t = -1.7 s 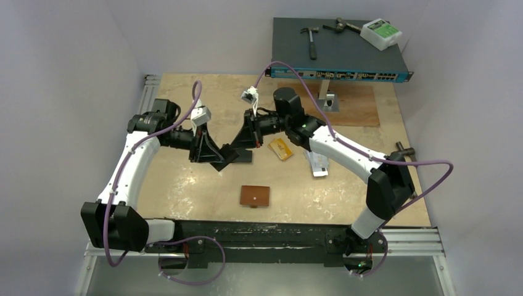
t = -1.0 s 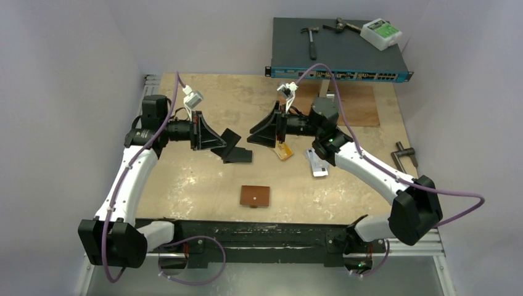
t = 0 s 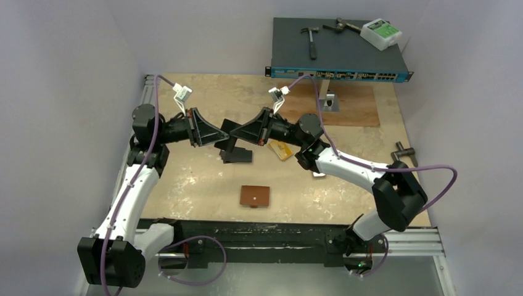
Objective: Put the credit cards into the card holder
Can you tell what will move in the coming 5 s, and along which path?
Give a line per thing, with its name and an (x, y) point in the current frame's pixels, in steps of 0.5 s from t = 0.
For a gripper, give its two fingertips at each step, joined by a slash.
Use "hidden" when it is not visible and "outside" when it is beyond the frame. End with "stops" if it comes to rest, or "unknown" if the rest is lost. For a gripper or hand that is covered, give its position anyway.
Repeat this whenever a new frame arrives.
black credit card: (227, 136) (228, 140) (229, 143) (230, 147) (230, 146) (248, 149) (273, 157) (291, 164) (293, 164) (293, 166) (289, 160)
robot's left gripper: (229, 135)/(229, 135) (228, 142)/(229, 144) (227, 144)/(228, 146) (228, 141)/(228, 141) (228, 139)/(228, 140) (224, 143)/(228, 148) (241, 190)/(241, 210) (249, 188)/(249, 209) (249, 186)/(250, 204) (254, 183)/(254, 191) (255, 177)/(253, 197)
robot's right gripper: (230, 132)/(230, 132) (232, 133)/(232, 132) (231, 141)/(232, 141) (230, 144)/(230, 142) (232, 146)/(232, 145) (242, 145)/(242, 145) (278, 164)/(279, 164) (294, 162)/(294, 162) (294, 162)/(295, 163) (295, 164)/(296, 164) (290, 159)/(291, 159)

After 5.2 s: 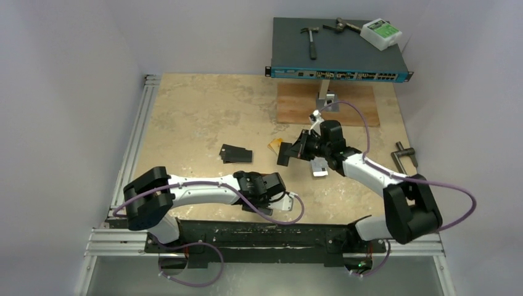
black credit card: (284, 154) (268, 156) (263, 159) (261, 161) (265, 158) (283, 141) (288, 147) (269, 143) (266, 143) (260, 139) (258, 137)
brown card holder with blue lining: hidden hidden hidden hidden (258, 182) (252, 177) (249, 161) (253, 154) (248, 135) (248, 140) (248, 142)
robot's left gripper: (255, 181)/(251, 200) (253, 176)/(250, 193) (253, 178)/(250, 191) (255, 172)/(254, 178) (256, 170)/(256, 171) (243, 173)/(243, 174) (242, 165)/(243, 166) (245, 158)/(246, 158) (239, 139)/(240, 140) (239, 143)/(239, 144) (239, 147)/(240, 147)
robot's right gripper: (286, 152)/(286, 152) (266, 153)/(267, 153) (264, 158)/(264, 158) (261, 159)/(262, 159) (260, 164)/(261, 164) (280, 135)/(281, 135) (292, 147)/(293, 147) (270, 142)/(271, 143) (270, 141)/(271, 141) (263, 140)/(264, 140) (262, 134)/(262, 134)

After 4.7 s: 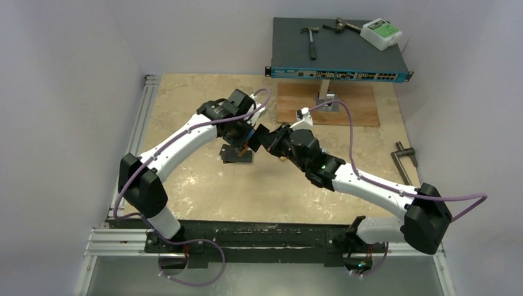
black credit card: (257, 137) (259, 137) (260, 137) (267, 145) (273, 164) (275, 180) stops
brown card holder with blue lining: (248, 141) (249, 142) (251, 143) (259, 151) (265, 164) (266, 176) stops
robot's left gripper: (239, 145)/(239, 145) (240, 147)/(241, 148) (241, 146)/(242, 147) (245, 148)/(246, 149) (254, 169)/(254, 169) (254, 178)/(254, 179) (249, 178)/(253, 179) (252, 169)/(255, 169) stops
robot's right gripper: (259, 137)/(260, 137) (259, 132)/(260, 133) (261, 135)/(262, 136) (268, 144)/(269, 145) (276, 164)/(277, 165) (277, 181)/(278, 181) (276, 179)/(277, 180) (276, 180)/(277, 181) (277, 181)/(278, 182) (277, 182)/(278, 182) (274, 177)/(275, 177)

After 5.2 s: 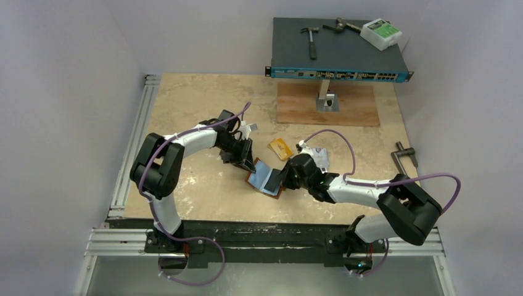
black credit card: (275, 181) (274, 181) (274, 182) (274, 182) (273, 181) (272, 181) (275, 170) (274, 159) (266, 165) (267, 170) (269, 169)
robot's right gripper: (275, 179)/(276, 179) (275, 179)/(276, 179) (275, 180)/(276, 180) (275, 180)/(276, 180) (275, 179)/(276, 180) (273, 180)/(274, 180) (282, 171)/(283, 172) (275, 157)/(276, 157) (266, 163)/(267, 163) (268, 169)/(269, 169) (277, 162)/(278, 162)

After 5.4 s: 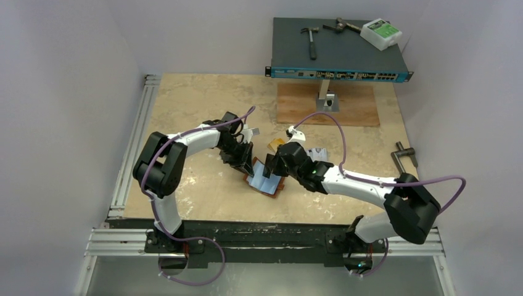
black credit card: (270, 166) (270, 167) (270, 167) (270, 168) (266, 172) (267, 175) (268, 177) (266, 177) (262, 177) (259, 176) (269, 183)
robot's right gripper: (269, 164)/(270, 164) (269, 173)/(270, 173) (272, 178)/(273, 178) (268, 164)/(269, 164) (264, 168)/(265, 169) (268, 173)/(270, 173) (269, 175)/(270, 175) (266, 175)/(267, 175) (261, 175)/(262, 175) (258, 174)/(259, 174) (270, 180)/(271, 180)

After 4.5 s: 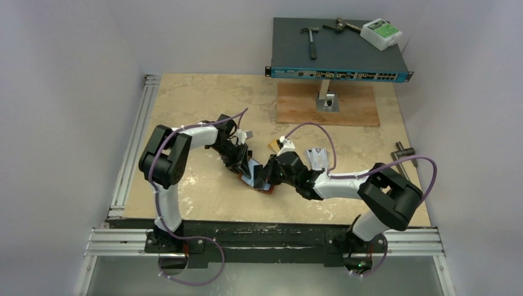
black credit card: (259, 176) (270, 183) (269, 178) (274, 164) (277, 150) (278, 142) (279, 134) (278, 134) stops
brown card holder with blue lining: (257, 175) (263, 171) (268, 162) (265, 156) (263, 154) (268, 143) (272, 133) stops
robot's left gripper: (250, 177)/(251, 177) (255, 173)/(256, 173) (258, 166)/(259, 165) (254, 160)/(254, 160) (254, 157)/(254, 157) (260, 142)/(260, 142) (261, 138)/(261, 138) stops
robot's right gripper: (258, 174)/(259, 174) (270, 180)/(271, 180) (268, 175)/(269, 174) (276, 161)/(276, 160) (280, 148)/(281, 147) (285, 133)/(285, 133) (283, 131)/(283, 131) (282, 130)/(282, 129) (278, 132)/(279, 131) stops

